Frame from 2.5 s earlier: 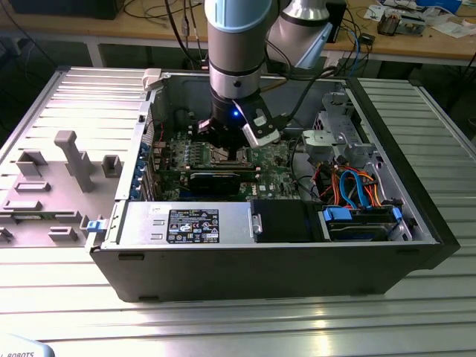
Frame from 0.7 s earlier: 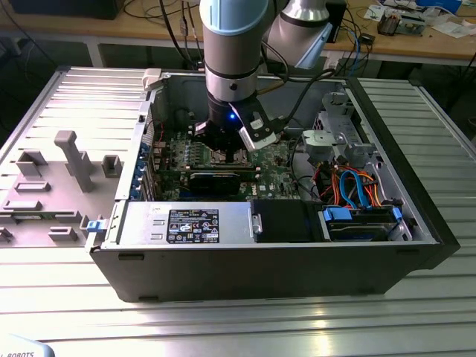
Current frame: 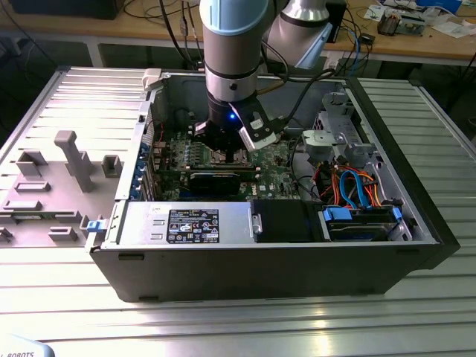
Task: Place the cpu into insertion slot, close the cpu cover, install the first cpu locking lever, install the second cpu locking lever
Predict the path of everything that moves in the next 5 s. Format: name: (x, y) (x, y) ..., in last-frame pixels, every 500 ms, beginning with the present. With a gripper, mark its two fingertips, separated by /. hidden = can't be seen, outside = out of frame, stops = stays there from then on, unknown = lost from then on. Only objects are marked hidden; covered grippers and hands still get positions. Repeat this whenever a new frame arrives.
gripper: (231, 160)/(230, 160) (230, 160)/(230, 160) (228, 159)/(228, 159) (228, 159)/(228, 159) (228, 159)/(228, 159) (226, 159)/(226, 159) (225, 159)/(225, 159) (225, 159)/(225, 159) (224, 157)/(224, 157) (222, 156)/(222, 156) (221, 156)/(220, 156)

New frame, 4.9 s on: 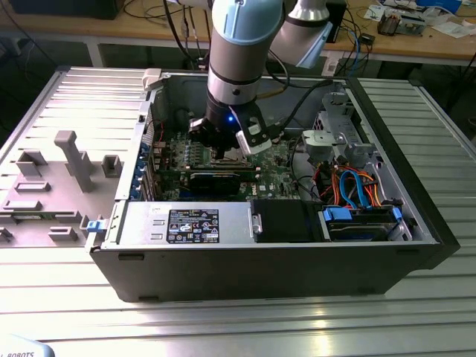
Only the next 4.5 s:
gripper: (221, 156)/(221, 156) (220, 157)/(220, 157) (220, 157)/(220, 157) (220, 157)/(220, 157) (220, 157)/(220, 157) (220, 158)/(219, 158) (219, 160)/(219, 160) (217, 161)/(217, 161) stops

